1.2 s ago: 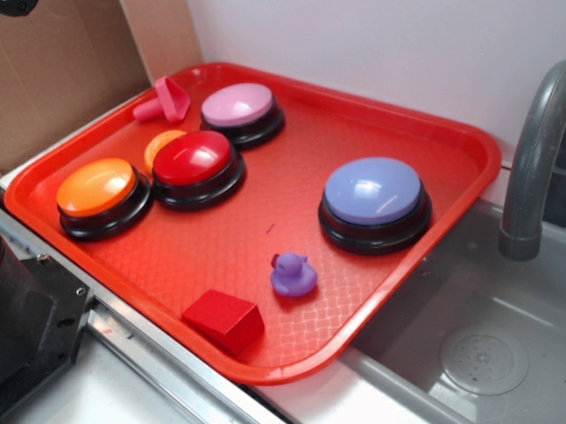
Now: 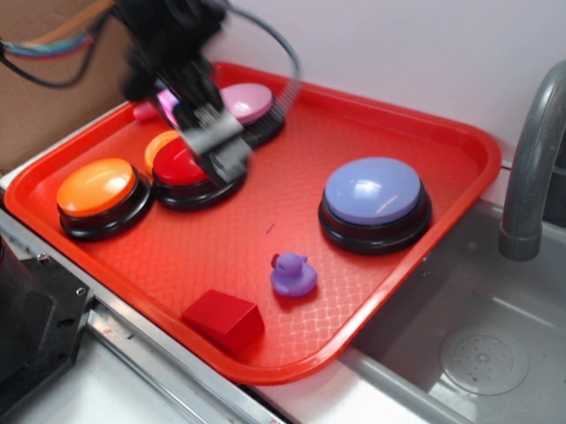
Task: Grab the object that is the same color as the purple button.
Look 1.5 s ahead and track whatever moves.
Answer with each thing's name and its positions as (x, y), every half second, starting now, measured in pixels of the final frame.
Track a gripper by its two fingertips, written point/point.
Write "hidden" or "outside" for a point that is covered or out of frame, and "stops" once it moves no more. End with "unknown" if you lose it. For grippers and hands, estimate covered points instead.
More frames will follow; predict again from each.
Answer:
purple rubber duck: (294, 275) (294, 275) (294, 275) (272, 275)
black robot gripper: (234, 179)/(210, 159) (307, 290)/(277, 255) (327, 316)/(283, 255) (305, 313)/(268, 259)

